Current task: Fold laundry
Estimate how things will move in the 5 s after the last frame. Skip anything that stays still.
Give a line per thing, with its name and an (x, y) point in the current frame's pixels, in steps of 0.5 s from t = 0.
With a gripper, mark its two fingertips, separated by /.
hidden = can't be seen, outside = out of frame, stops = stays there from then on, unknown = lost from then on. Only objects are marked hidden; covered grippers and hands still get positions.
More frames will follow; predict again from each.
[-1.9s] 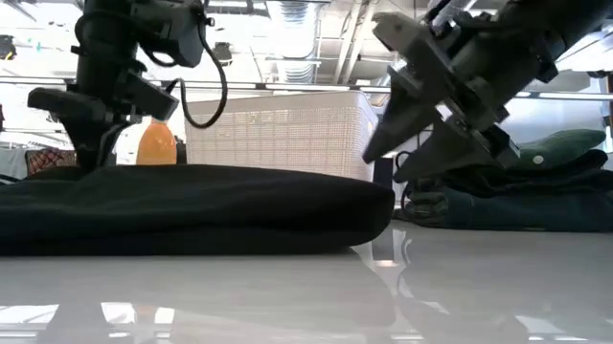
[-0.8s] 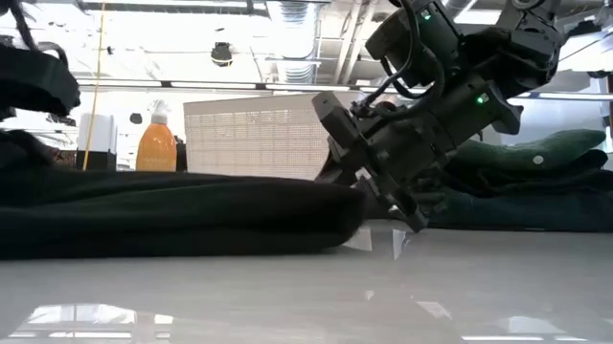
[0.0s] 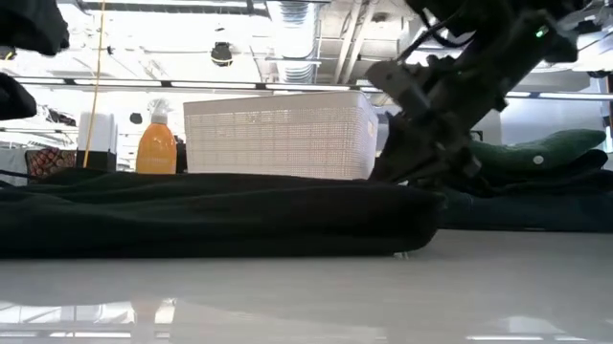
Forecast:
black garment: (216, 216) (216, 216) (208, 215) (214, 211) (311, 199) (397, 184) (450, 178) (429, 184) (406, 183) (378, 186) (354, 212)
left gripper: (36, 110)/(29, 115) (115, 118)/(103, 115) (137, 193)/(142, 185) (140, 208)/(149, 199) (204, 143)/(164, 139) (314, 104)/(295, 120) (412, 188)/(391, 192) (314, 118)/(304, 112) (193, 174)/(186, 184) (207, 206)/(187, 222) (182, 206)/(170, 221)
right gripper: (368, 186)/(375, 191) (374, 187)/(407, 201) (329, 178)/(375, 213) (351, 173)/(369, 188) (474, 103)/(488, 109) (503, 44)/(516, 47) outside outside outside (287, 11)/(302, 14) (256, 26)/(331, 20)

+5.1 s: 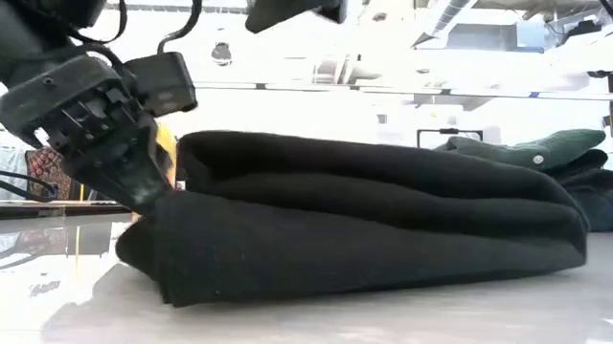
black garment: (350, 218) (345, 218) (345, 218) (335, 229) (383, 225) (500, 129) (478, 64) (477, 59) (512, 79) (466, 63) (428, 88)
left gripper: (174, 205)/(165, 220) (186, 117)/(165, 117) (259, 109)/(257, 137) (254, 153)/(239, 172) (246, 153)/(231, 176) (252, 126)/(247, 153) (255, 122)/(252, 148) (257, 122)/(253, 146) (262, 113)/(257, 139) (265, 105)/(259, 134) (262, 99)/(257, 131)
right gripper: (249, 30)/(337, 21) (390, 91)/(411, 113) (434, 120)/(455, 156) (445, 167)/(469, 196) (489, 143)/(505, 172) outside outside outside (544, 32)/(555, 39) (492, 11)/(505, 18) (443, 40)/(454, 44)

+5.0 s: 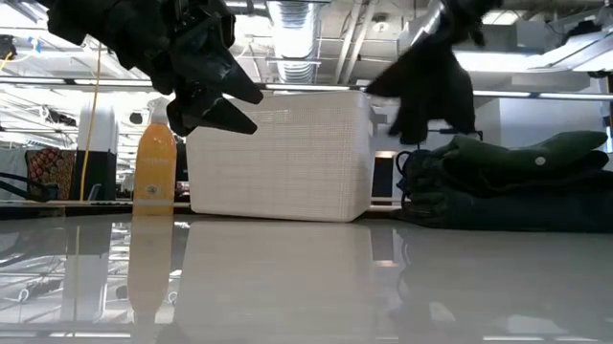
black garment: (428, 88) (498, 106) (528, 115) (535, 123) (533, 124) (520, 119) (532, 127) (530, 126) (519, 122) (508, 124) (505, 125)
left gripper: (262, 99)/(257, 131) (267, 91)/(261, 124) (265, 82)/(260, 119) (267, 85)/(262, 120) (271, 98)/(264, 130) (274, 142)/(265, 169) (287, 141)/(278, 167) (288, 140)/(279, 166) (287, 140)/(278, 167) (287, 143)/(278, 168) (297, 148)/(289, 169)
right gripper: (443, 40)/(454, 44) (541, 64)/(552, 71) (566, 86)/(586, 92) (539, 68)/(558, 75) (499, 110)/(516, 112) (450, 120)/(460, 122) (438, 124)/(450, 121) (465, 128)/(476, 126) (455, 122)/(464, 122) (441, 132)/(450, 132) (451, 117)/(464, 116)

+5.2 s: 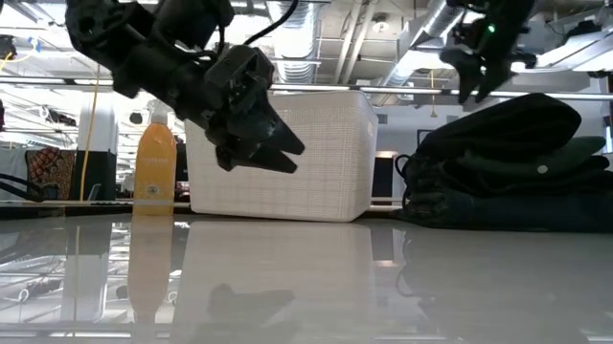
black garment: (506, 125) (508, 127) (508, 127) (510, 139) (511, 147) (510, 148) (506, 141) (508, 141) (508, 141) (508, 136) (533, 112)
white plastic basket: (281, 156) (281, 156) (281, 156) (281, 156) (281, 156) (287, 161) (293, 157) (294, 156) (294, 156) (294, 156) (283, 157)
green buttoned shirt: (527, 160) (527, 160) (527, 160) (527, 165) (527, 169) (526, 168) (526, 164) (527, 166) (527, 166) (528, 162) (506, 150)
navy drawstring garment: (517, 181) (517, 181) (517, 181) (517, 183) (517, 184) (517, 184) (517, 183) (517, 183) (517, 183) (517, 182) (525, 168)
left gripper: (305, 151)/(296, 170) (316, 154)/(312, 179) (353, 103)/(351, 127) (371, 76)/(367, 92) (345, 107)/(339, 106) (352, 141)/(347, 134) (373, 92)/(367, 89) (343, 90)/(339, 84) (270, 125)/(266, 118) (218, 134)/(216, 128) (227, 119)/(223, 117)
right gripper: (461, 104)/(477, 102) (503, 113)/(515, 110) (514, 111)/(534, 108) (529, 133)/(550, 132) (528, 150)/(545, 150) (522, 151)/(538, 151) (506, 133)/(518, 131) (484, 102)/(499, 97) (444, 132)/(458, 129) (426, 162)/(439, 162) (432, 152)/(446, 152)

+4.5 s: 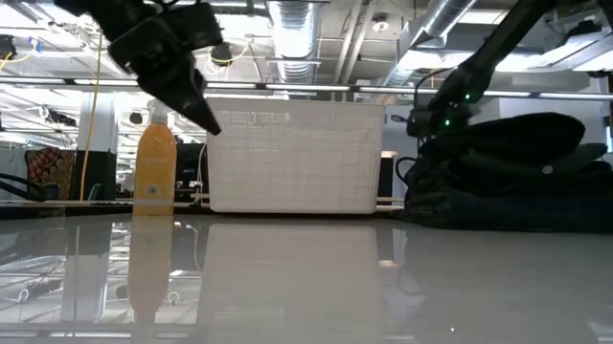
black garment: (508, 136) (533, 112) (554, 94) (551, 94) (545, 95) (535, 90) (504, 61) (495, 54) (493, 53) (491, 53) (469, 54)
white plastic basket: (294, 156) (283, 157) (274, 158) stops
green buttoned shirt: (528, 162) (506, 150) (488, 134) (489, 131) (486, 143) (467, 154) (385, 159) (358, 159) (350, 159) (345, 159) (292, 162)
navy drawstring garment: (517, 182) (525, 168) (532, 158) (532, 158) (532, 158) (530, 151) (523, 117) (519, 102) (517, 96) (515, 95) (465, 97)
blue jeans: (512, 210) (509, 214) (506, 218) (506, 218) (506, 218) (500, 219) (470, 226) (462, 227) (460, 227) (460, 227) (426, 218)
left gripper: (218, 134)/(216, 128) (227, 119)/(223, 117) (236, 106)/(231, 110) (251, 94)/(245, 101) (262, 77)/(256, 85) (271, 64)/(265, 73) (268, 66)/(263, 77) (247, 47)/(244, 71) (223, 52)/(218, 87) (232, 112)/(222, 143) (259, 98)/(247, 116)
right gripper: (426, 162)/(439, 162) (432, 152)/(446, 152) (440, 125)/(456, 125) (478, 95)/(491, 95) (502, 103)/(519, 103) (514, 103)/(534, 103) (477, 69)/(500, 69) (494, 46)/(518, 43) outside outside outside

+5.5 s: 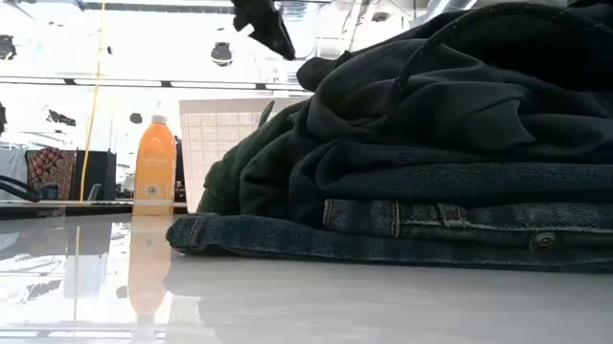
white plastic basket: (274, 158) (278, 158) (284, 157) (293, 155) stops
left gripper: (294, 55)/(289, 59) (288, 96)/(280, 95) (291, 129)/(281, 124) (311, 129)/(302, 125) (314, 129)/(305, 126) (308, 92)/(303, 89) (234, 26)/(228, 21) (198, 89)/(189, 112) (193, 144)/(179, 184) (233, 178)/(215, 211) (259, 187)/(239, 212)

